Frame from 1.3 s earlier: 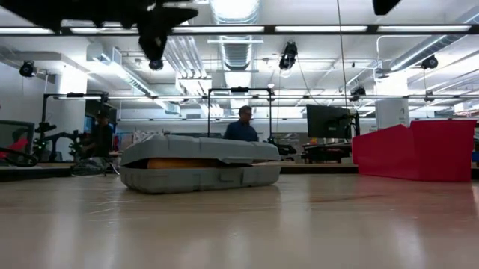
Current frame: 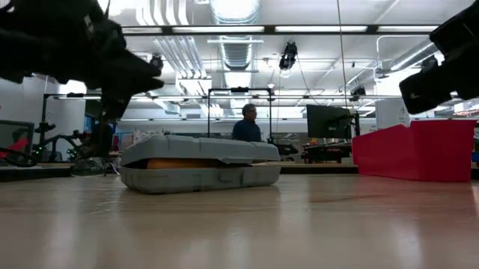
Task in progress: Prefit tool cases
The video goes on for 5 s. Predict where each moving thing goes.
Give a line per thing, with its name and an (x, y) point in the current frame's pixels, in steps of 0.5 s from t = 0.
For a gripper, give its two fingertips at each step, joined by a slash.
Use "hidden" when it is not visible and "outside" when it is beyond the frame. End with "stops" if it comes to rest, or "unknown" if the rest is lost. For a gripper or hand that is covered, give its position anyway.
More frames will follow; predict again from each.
robot's left gripper: (164, 82)/(163, 71) (141, 83)/(134, 71) (126, 76)/(112, 65) (133, 96)/(121, 90) (114, 146)/(101, 144) (85, 164)/(71, 163) (103, 87)/(88, 79) (101, 57)/(84, 46) (100, 50)/(87, 40) (103, 62)/(88, 52) (105, 79)/(88, 69)
robot's right gripper: (412, 83)/(407, 86) (414, 100)/(409, 106) (415, 100)/(408, 106) (413, 101)/(409, 105) (415, 100)/(408, 106) (414, 100)/(408, 105) (413, 100)/(409, 105) (415, 99)/(408, 106) (413, 101)/(409, 105) (413, 40)/(407, 48) (392, 53)/(388, 60)

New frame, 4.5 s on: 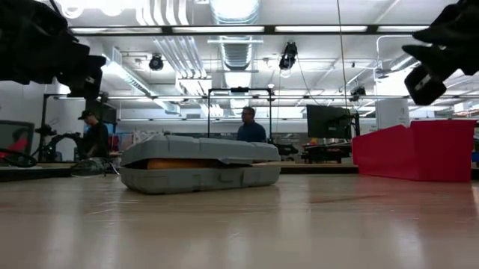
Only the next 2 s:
robot's left gripper: (103, 62)/(88, 52) (105, 79)/(88, 69) (105, 99)/(87, 91) (102, 112)/(87, 106) (101, 119)/(86, 114)
robot's right gripper: (413, 40)/(407, 48) (392, 53)/(388, 60) (384, 61)/(381, 66) (395, 53)/(390, 61) (394, 56)/(391, 61)

